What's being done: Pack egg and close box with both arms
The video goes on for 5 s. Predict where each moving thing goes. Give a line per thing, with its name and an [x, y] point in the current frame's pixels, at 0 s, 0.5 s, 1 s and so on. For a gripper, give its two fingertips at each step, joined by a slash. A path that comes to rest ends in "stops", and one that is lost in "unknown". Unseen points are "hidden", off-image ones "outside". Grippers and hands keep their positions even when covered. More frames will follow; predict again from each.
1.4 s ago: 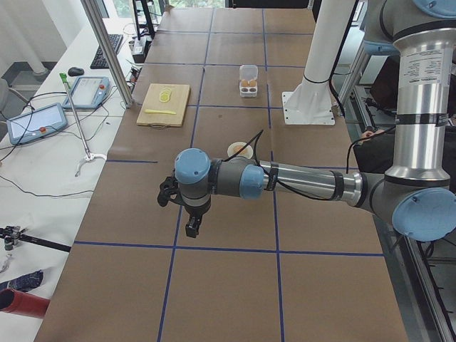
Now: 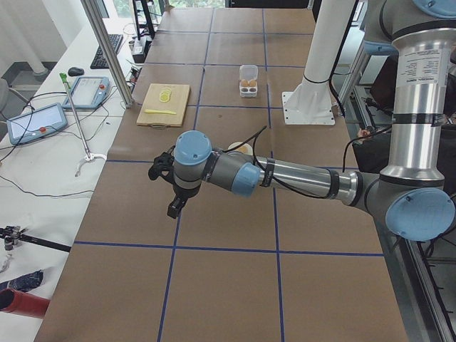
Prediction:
robot's left gripper: [178, 215]/[192, 193] [163, 198]/[182, 181] [172, 178]/[191, 163] [192, 159]/[206, 144] [211, 150]/[219, 134] [224, 150]/[228, 137] [234, 153]/[236, 142] [234, 157]/[236, 146] [237, 155]/[239, 144] [241, 154]/[243, 144] [242, 155]/[244, 144]

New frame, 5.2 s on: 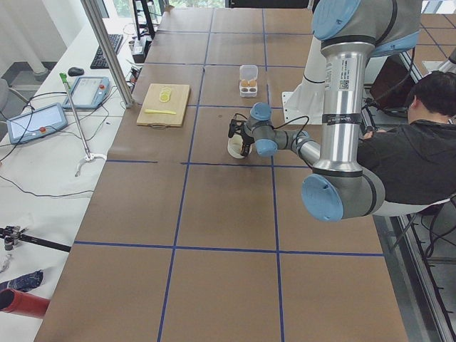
brown egg: [244, 149] [241, 136] [237, 124] [234, 115] hidden [252, 86] [252, 87] [253, 88] hidden hidden hidden
robot's left gripper: [242, 155]/[244, 144] [241, 153]/[243, 142] [235, 140]/[237, 129] [231, 113]/[232, 101] [237, 90]/[237, 78] [246, 85]/[246, 74] [247, 84]/[247, 74] [247, 85]/[248, 74] [247, 87]/[249, 71] [242, 90]/[244, 75] [214, 104]/[221, 90]

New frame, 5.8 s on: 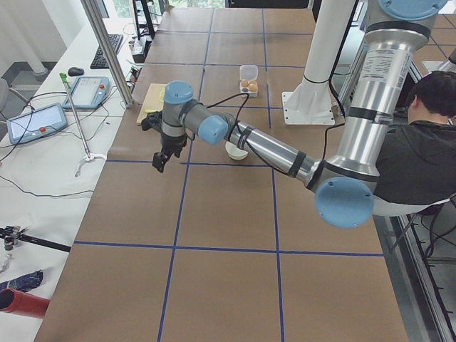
robot's left gripper: [161, 174]/[176, 161] [174, 243]/[184, 220] [201, 255]/[209, 229] [202, 252]/[210, 227] [199, 250]/[207, 224] [197, 249]/[206, 224] [197, 249]/[206, 224] [191, 246]/[201, 221] stops
robot's right gripper: [233, 9]/[231, 4] [233, 9]/[230, 4] [233, 18]/[231, 13] [234, 38]/[234, 36] [237, 59]/[237, 59] [243, 75]/[243, 75] [242, 73]/[242, 73] [235, 58]/[235, 58] [229, 33]/[229, 33] [229, 12]/[229, 12] [230, 8]/[230, 7]

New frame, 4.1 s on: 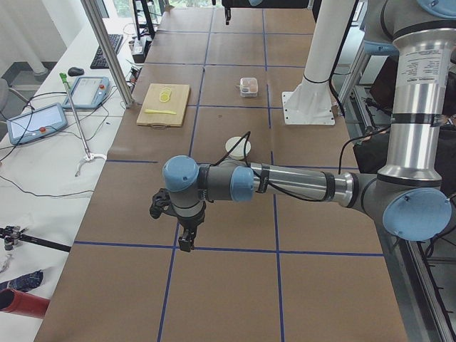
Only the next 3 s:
robot's right gripper: [228, 27]/[228, 27] [229, 10]/[229, 10] [231, 8]/[231, 7] [236, 9]/[234, 4] [236, 5]/outside stops

